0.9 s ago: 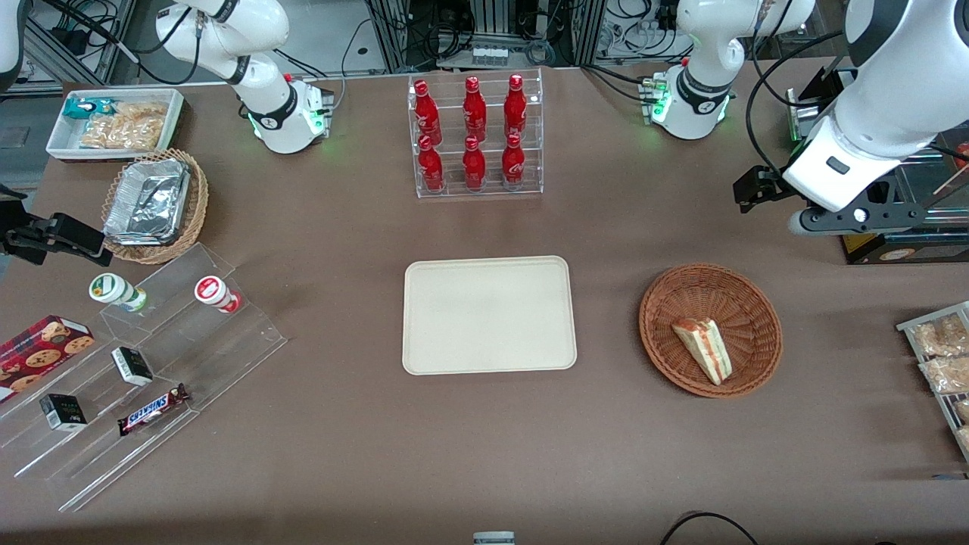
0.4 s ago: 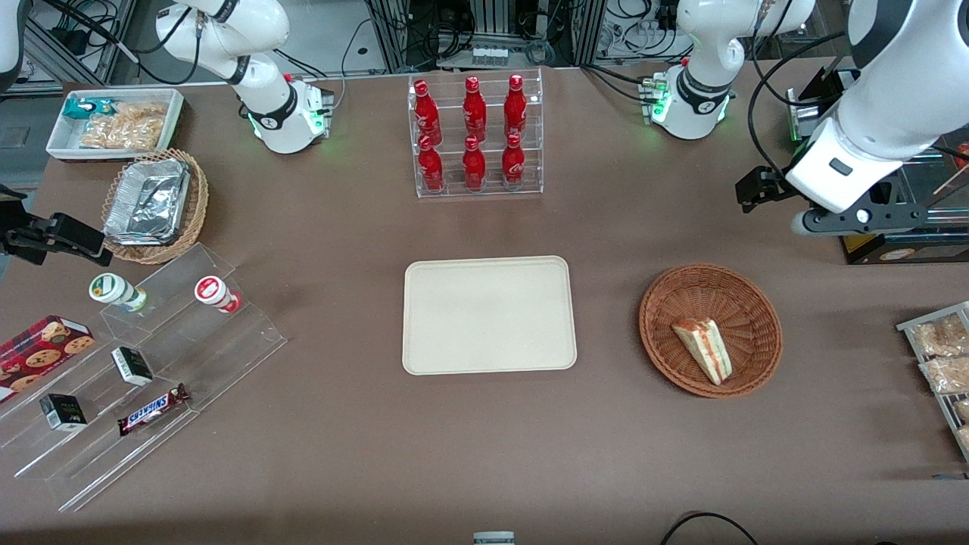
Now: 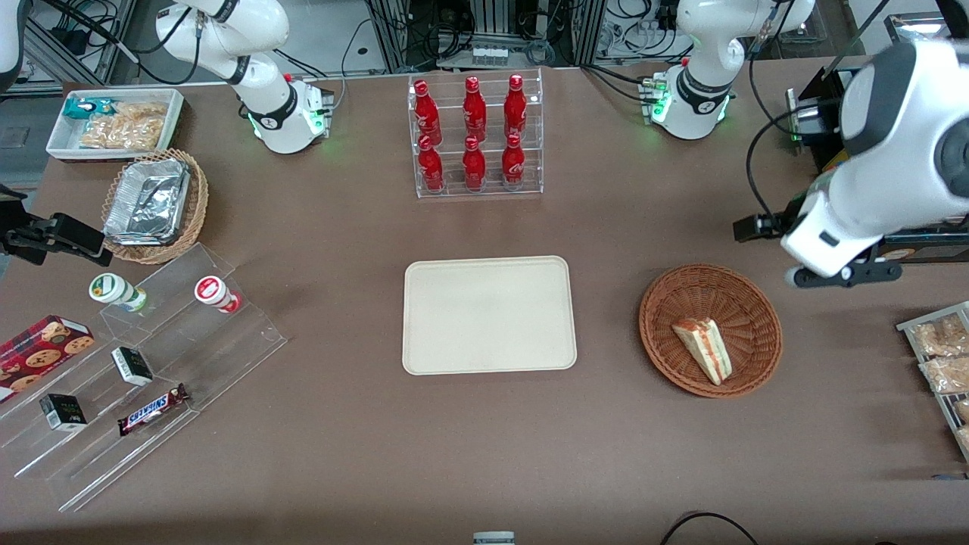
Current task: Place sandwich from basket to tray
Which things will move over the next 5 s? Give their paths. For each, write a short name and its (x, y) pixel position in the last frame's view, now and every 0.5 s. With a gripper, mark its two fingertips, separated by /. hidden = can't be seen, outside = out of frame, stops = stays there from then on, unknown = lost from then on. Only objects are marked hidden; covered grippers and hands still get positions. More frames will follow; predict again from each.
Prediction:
wedge sandwich: (704, 348) (704, 348) (704, 348) (705, 351) (706, 351) (664, 346) (591, 337) (517, 328) (496, 325) stops
gripper: (743, 237)/(799, 231) (714, 297)/(758, 279) (689, 322)/(723, 298) (681, 335)/(712, 310) (684, 337)/(709, 317) (686, 339)/(694, 333) (569, 323)/(576, 320) (497, 302)/(504, 301) (486, 307)/(511, 305) (492, 325)/(534, 320) (598, 334)/(648, 323)

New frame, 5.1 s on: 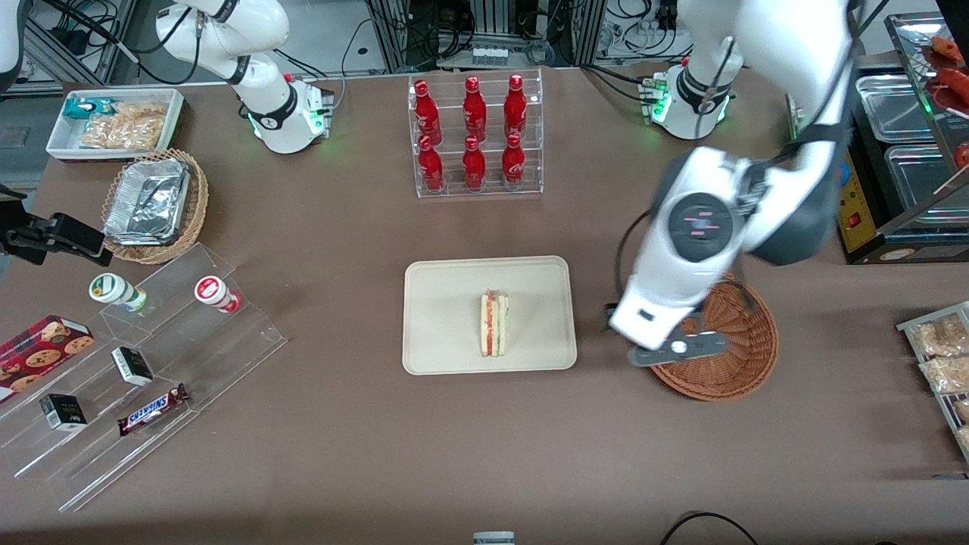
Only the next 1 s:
gripper: (618, 329)/(670, 320) (752, 260)/(813, 255) (758, 218)/(821, 213)

